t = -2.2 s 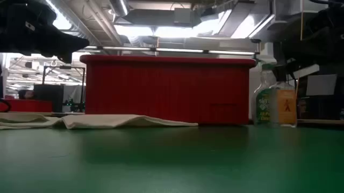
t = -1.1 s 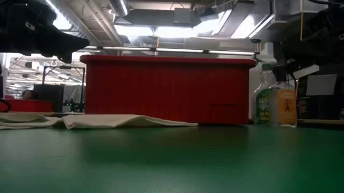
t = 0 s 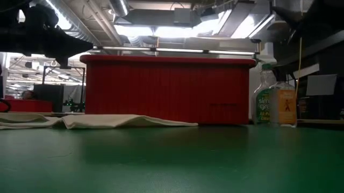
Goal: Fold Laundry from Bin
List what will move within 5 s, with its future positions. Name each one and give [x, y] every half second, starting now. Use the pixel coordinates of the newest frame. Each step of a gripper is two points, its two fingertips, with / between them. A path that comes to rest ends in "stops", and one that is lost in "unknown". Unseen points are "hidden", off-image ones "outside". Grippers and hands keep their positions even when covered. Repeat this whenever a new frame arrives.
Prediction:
blue plaid shirt: hidden hidden hidden hidden hidden hidden hidden [180, 72] [179, 66] [178, 56] [178, 46]
robot's left gripper: [94, 46]/[94, 46] [94, 46]/[94, 46] [94, 47]/[94, 47] [94, 47]/[94, 47] [94, 47]/[94, 47] [94, 47]/[94, 47] [94, 47]/[94, 47] [91, 22]/[91, 22] [87, 12]/[86, 8] [91, 15]/[92, 9] [108, 8]/[109, 3]
robot's right gripper: outside/[274, 2] outside outside [201, 33]/[209, 35] [196, 67]/[204, 68] [202, 73]/[209, 73] [205, 71]/[205, 71] [193, 35]/[193, 35] [190, 12]/[190, 12] outside outside

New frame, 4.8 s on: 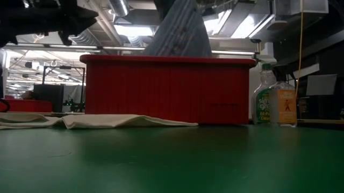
blue plaid shirt: [177, 49] [180, 40] [181, 39] [181, 39] [181, 39] [181, 39] [181, 39] [181, 38] [182, 38] [182, 33] [174, 22]
robot's left gripper: [100, 18]/[101, 13] [124, 5]/[125, 0] [148, 26]/[151, 23] [157, 48]/[160, 46] [154, 48]/[158, 46] [153, 45]/[156, 42] [156, 50]/[161, 44] [160, 52]/[164, 47] [165, 51]/[170, 48] [175, 34]/[175, 34] outside

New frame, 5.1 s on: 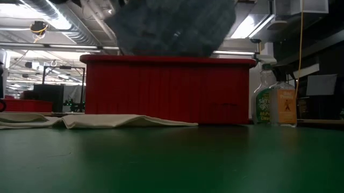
blue plaid shirt: [171, 19] [124, 11] [91, 27] [136, 61] [164, 85] [174, 93] [176, 97] [179, 98] [181, 99] stops
robot's left gripper: outside outside outside outside [115, 40]/[115, 40] [119, 65]/[119, 65] [119, 65]/[120, 65] [120, 51]/[121, 48] [100, 24]/[96, 16] [81, 33]/[66, 12] [44, 86]/[10, 68]
robot's right gripper: outside outside outside outside outside [235, 16]/[235, 16] [236, 23]/[237, 23] stops

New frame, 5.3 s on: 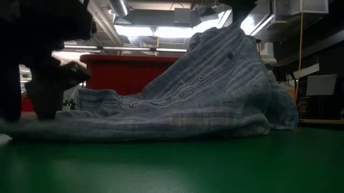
blue plaid shirt: [183, 100] [180, 106] [178, 111] [173, 110] [173, 109] [173, 109] [172, 109] [171, 109] [166, 104] [165, 91] [166, 81]
robot's left gripper: [45, 127]/[13, 124] [50, 143]/[30, 144] [1, 143]/outside outside outside outside outside outside outside [24, 24]/[24, 24] outside
robot's right gripper: [236, 24]/[237, 24] [235, 25]/[238, 23] [238, 29]/[240, 28] [280, 41]/[276, 45] [331, 88]/[320, 88] [318, 127]/[309, 121] [313, 138]/[304, 131] [315, 138]/[314, 137] [314, 115]/[314, 115] [337, 61]/[337, 61] outside

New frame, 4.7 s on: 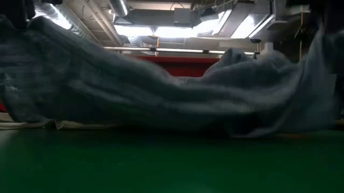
blue plaid shirt: [164, 86] [167, 78] [164, 86] [161, 80] [177, 121] [188, 129] stops
robot's left gripper: [18, 28]/[18, 28] outside outside outside outside outside outside [124, 37]/[123, 26] [176, 40]/[178, 34] [190, 70]/[190, 67] [192, 73]/[192, 74]
robot's right gripper: [338, 20]/[337, 20] outside outside outside outside outside outside outside/[242, 16] [251, 0]/[246, 16] stops

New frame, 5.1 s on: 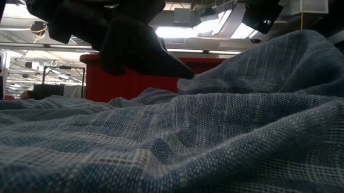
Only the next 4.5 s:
blue plaid shirt: [188, 129] [188, 129] [188, 130] [188, 129] [188, 131] [187, 133] [186, 135] stops
robot's left gripper: [192, 74]/[192, 75] [195, 89]/[194, 91] [203, 82]/[203, 82] [214, 36]/[214, 36] [222, 27]/[222, 27] [221, 44]/[221, 44] [217, 53]/[217, 53] [217, 54]/[217, 53] [219, 52]/[219, 52] [232, 34]/[232, 33]
robot's right gripper: [251, 0]/[245, 16] [251, 0]/[246, 17] outside/[246, 15] outside [270, 43]/[270, 46] [290, 89]/[289, 92] outside outside outside [326, 19]/[319, 34]

